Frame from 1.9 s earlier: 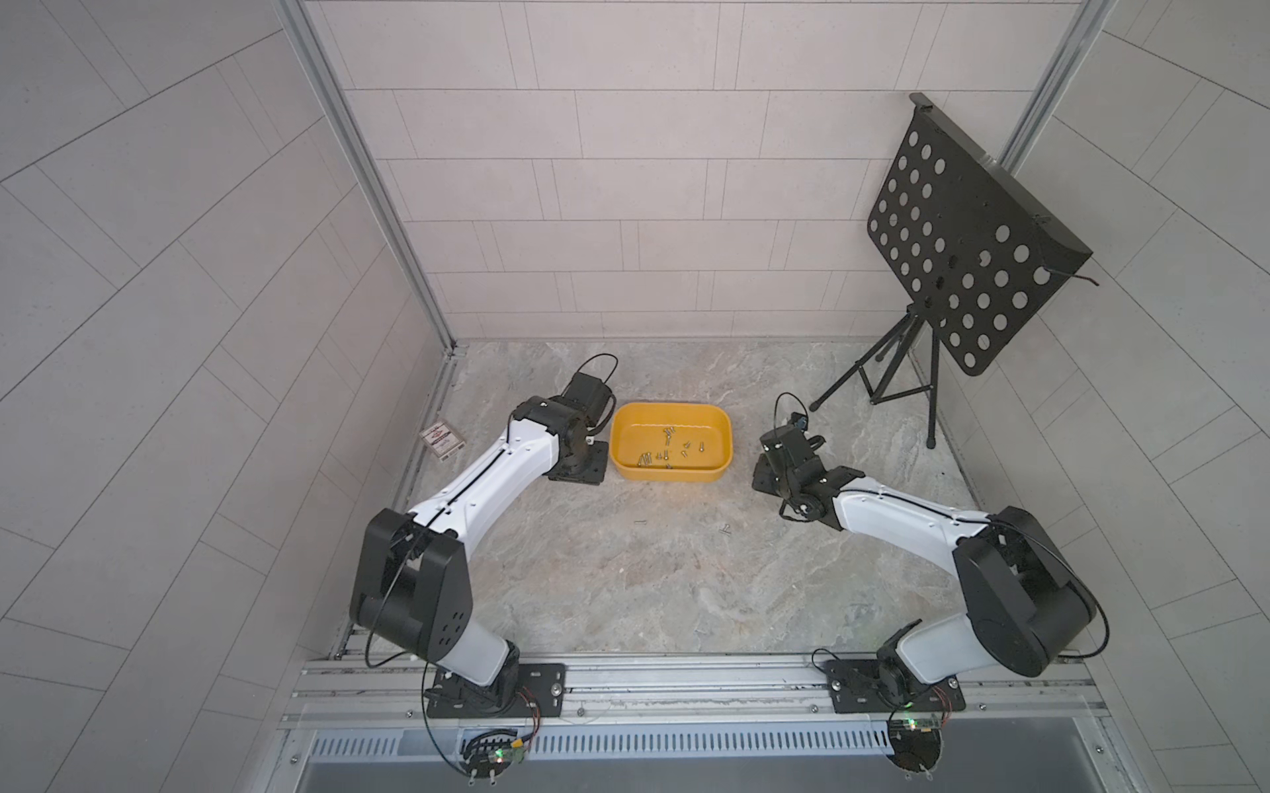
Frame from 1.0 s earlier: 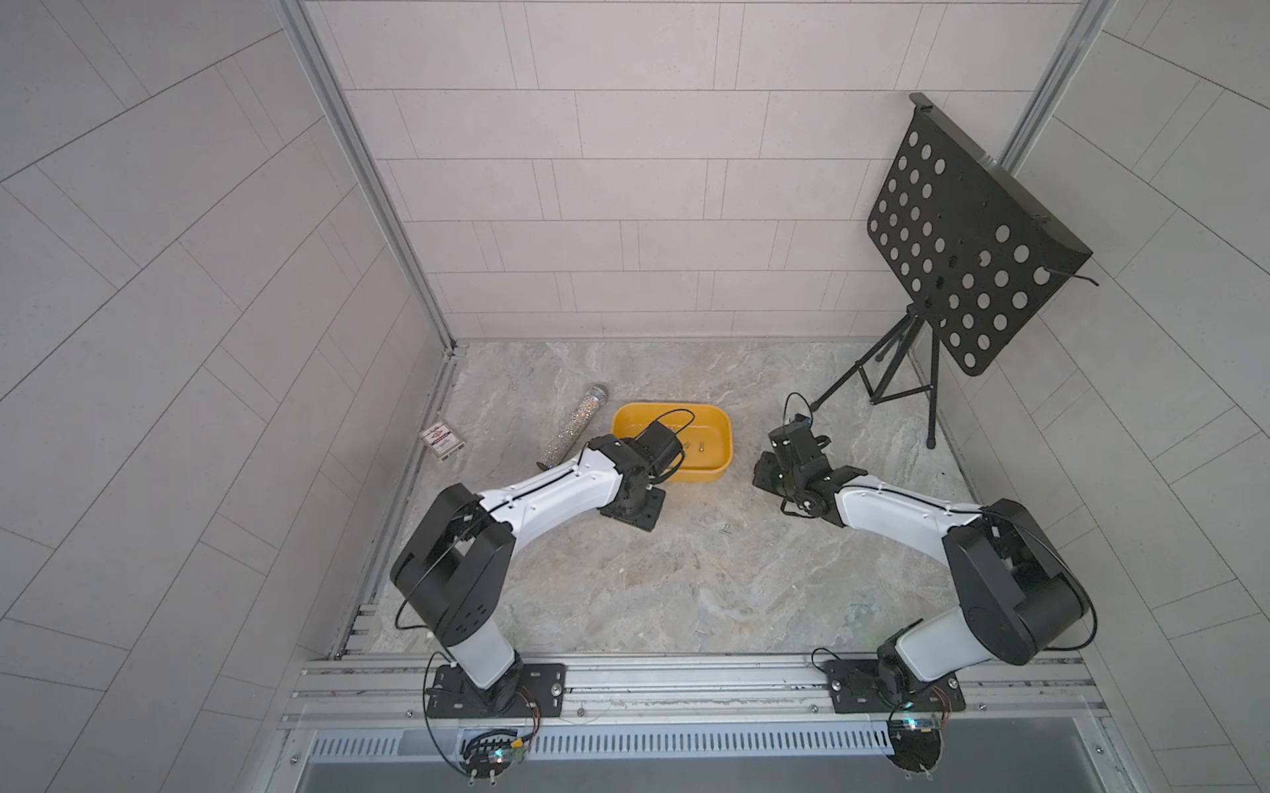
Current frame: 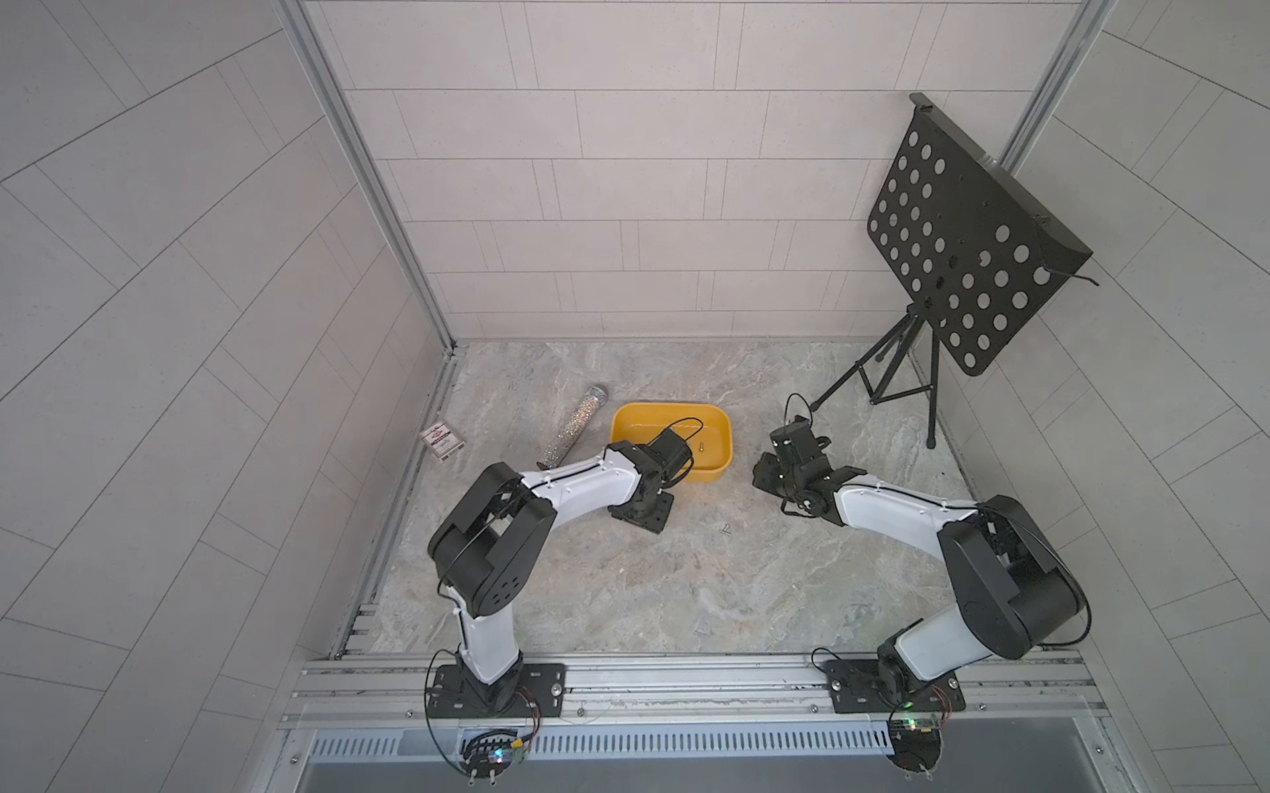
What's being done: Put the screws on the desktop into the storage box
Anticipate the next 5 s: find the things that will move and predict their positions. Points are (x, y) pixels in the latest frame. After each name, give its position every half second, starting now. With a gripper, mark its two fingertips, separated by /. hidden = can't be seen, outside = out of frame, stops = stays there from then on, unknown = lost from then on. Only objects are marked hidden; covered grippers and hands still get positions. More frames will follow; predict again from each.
left gripper: (625, 510)/(657, 521) (625, 511)/(655, 523) (629, 513)/(651, 521) (633, 517)/(641, 519) (619, 521)/(643, 529) (618, 522)/(640, 529) (625, 525)/(633, 527) (619, 522)/(637, 528) (609, 515)/(637, 523) (605, 513)/(627, 518) (610, 515)/(623, 519)

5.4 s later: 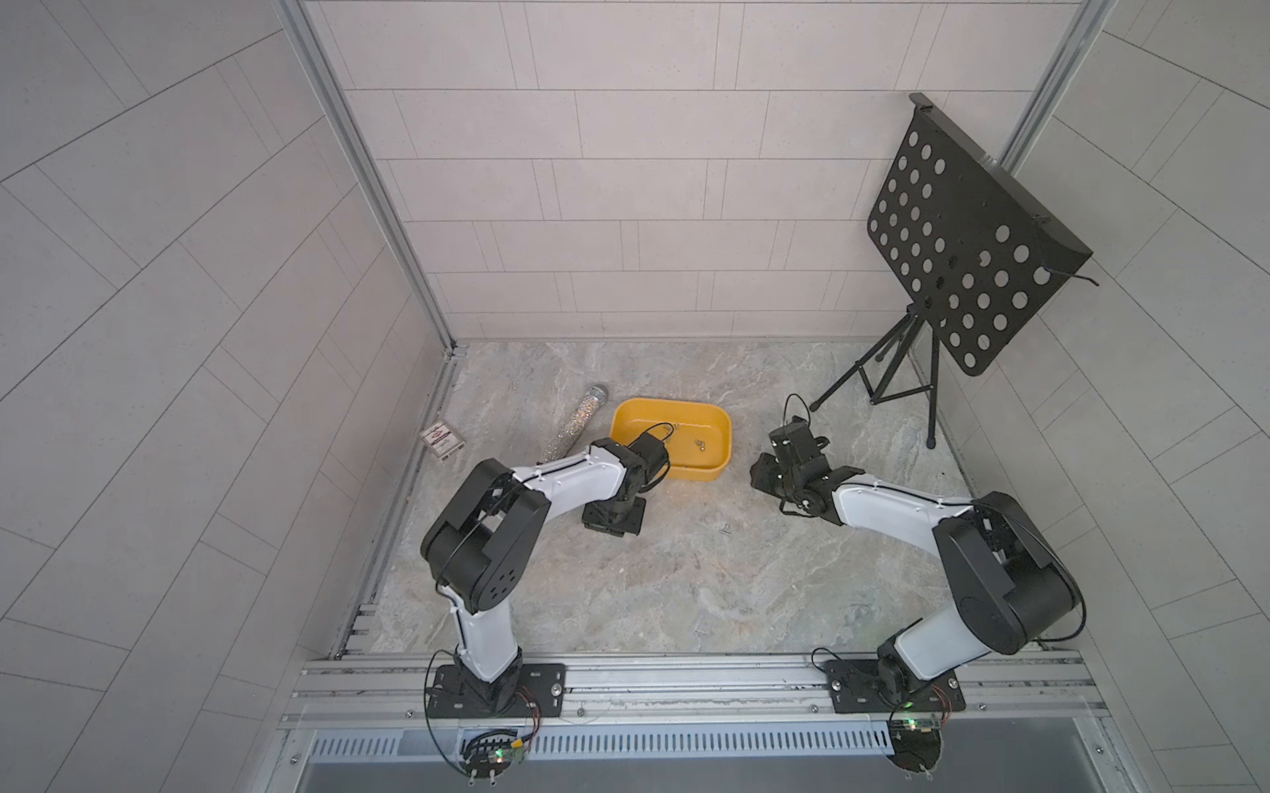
left gripper: (613, 517)/(619, 519) (619, 474)/(625, 476) (653, 448)/(659, 450) (645, 448)/(658, 451) (630, 440)/(653, 445) (591, 441)/(625, 446) (562, 454)/(597, 458) stops
right gripper: (756, 482)/(784, 490) (756, 482)/(784, 490) (756, 482)/(784, 490) (755, 482)/(783, 491) (754, 482)/(782, 492) (749, 485)/(779, 494) (746, 492)/(777, 498) (727, 507)/(761, 507) (723, 514)/(755, 514) (718, 521)/(750, 521) (722, 521)/(744, 521)

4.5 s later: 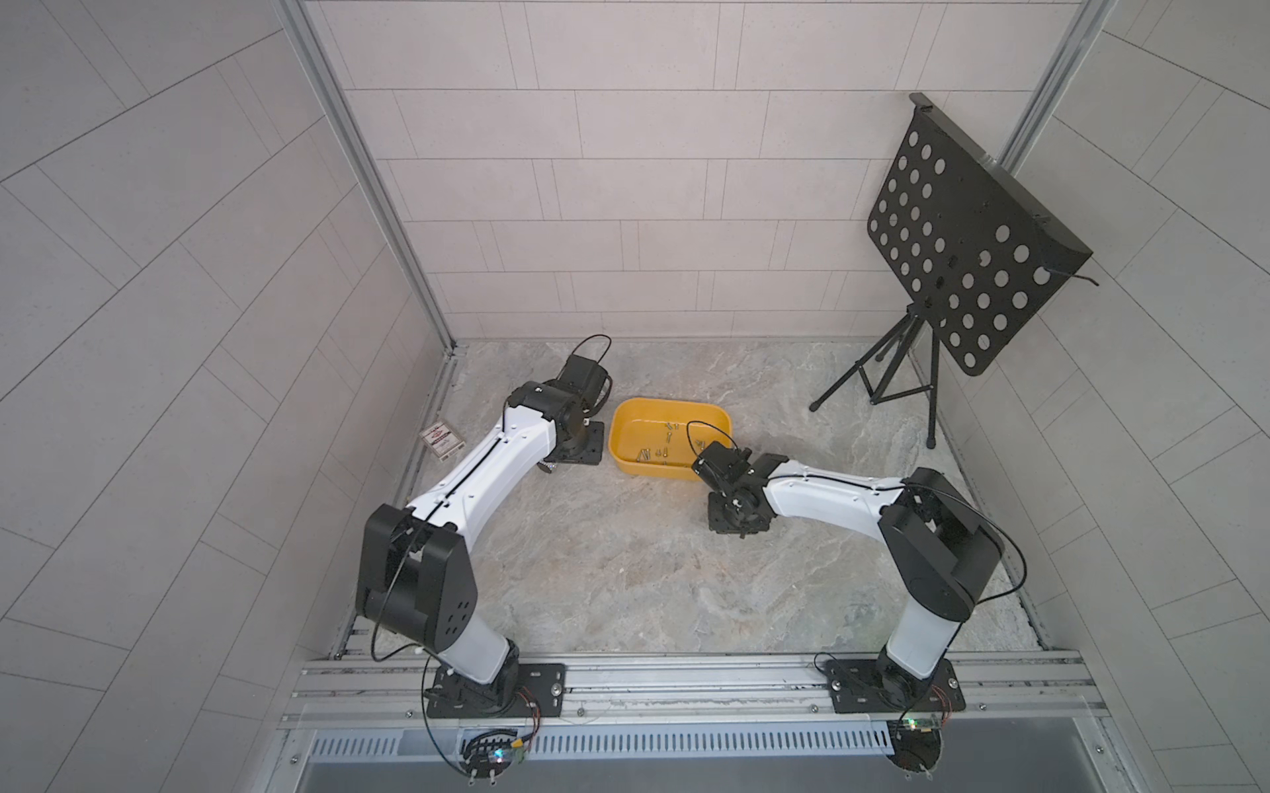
left gripper: (560, 454)/(595, 458) (559, 454)/(595, 458) (558, 454)/(594, 458) (558, 454)/(593, 458) (557, 454)/(593, 458) (556, 454)/(591, 458) (556, 454)/(591, 458) (556, 455)/(591, 459) (586, 468)/(622, 476) (632, 492)/(666, 505) (669, 508)/(702, 523)
right gripper: (718, 521)/(750, 521) (722, 521)/(744, 521) (725, 521)/(739, 521) (731, 517)/(737, 517) (730, 480)/(736, 480) (701, 437)/(707, 437) (688, 440)/(702, 439) (729, 455)/(757, 459) (763, 472)/(791, 484) (781, 482)/(805, 498) (788, 483)/(812, 502)

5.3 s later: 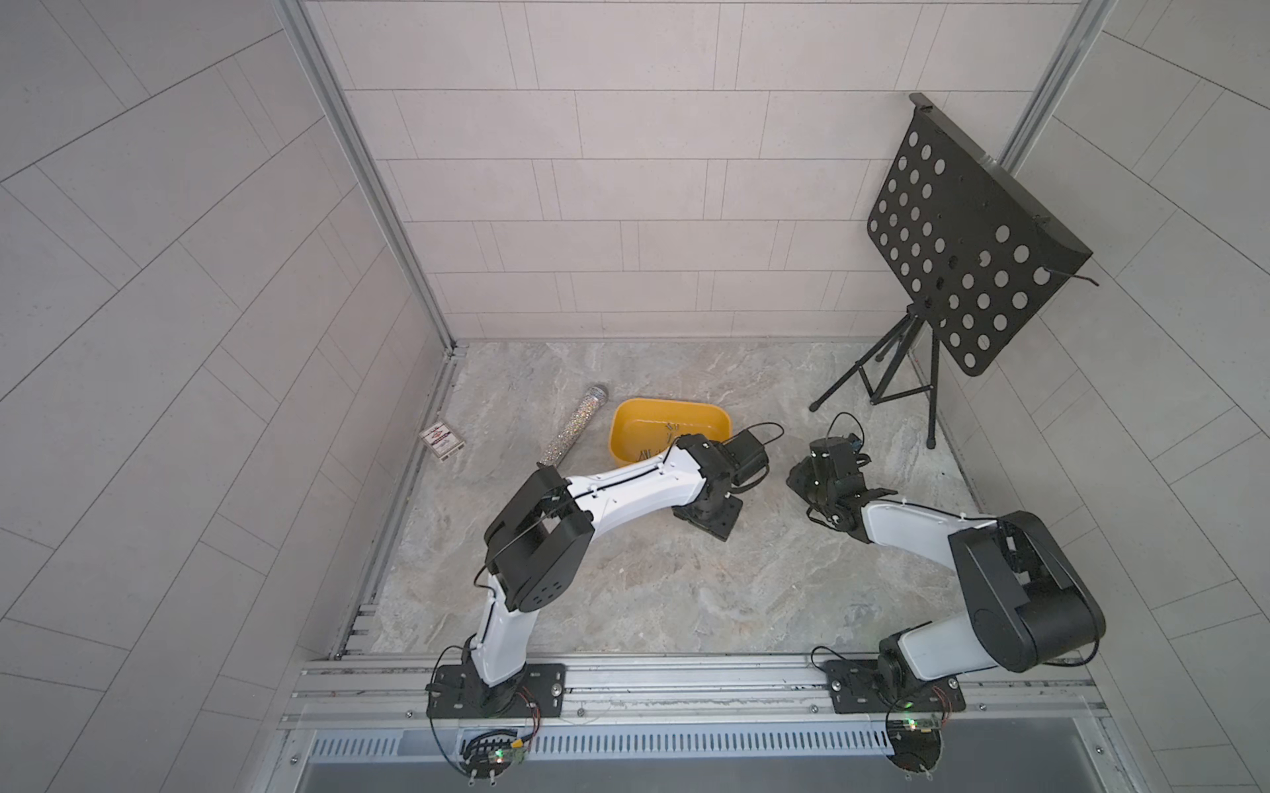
left gripper: (687, 513)/(718, 529) (696, 519)/(728, 535) (706, 522)/(731, 536) (714, 524)/(727, 532) (718, 525)/(724, 529) (715, 510)/(721, 514) (705, 465)/(711, 469) (664, 442)/(670, 444) (625, 428)/(650, 434) (556, 424)/(592, 429) (490, 449)/(525, 453)
right gripper: (790, 482)/(814, 502) (796, 484)/(818, 504) (804, 481)/(825, 501) (808, 480)/(829, 500) (807, 480)/(829, 500) (805, 482)/(828, 502) (804, 484)/(828, 503) (802, 485)/(826, 504) (804, 469)/(829, 485) (817, 441)/(847, 452) (836, 458)/(871, 462)

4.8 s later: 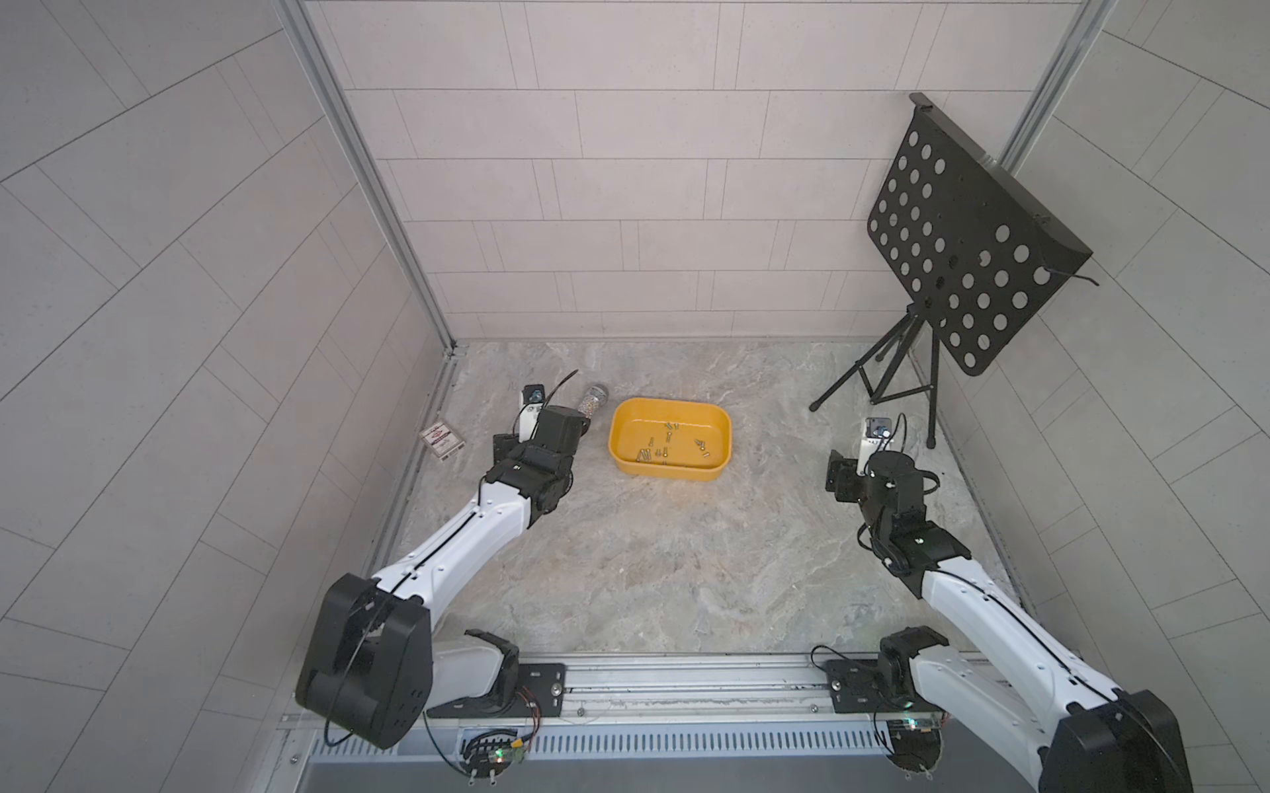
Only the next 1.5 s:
left gripper: (498, 440)/(534, 446) (472, 469)/(505, 467) (447, 494)/(479, 485) (450, 480)/(482, 472)

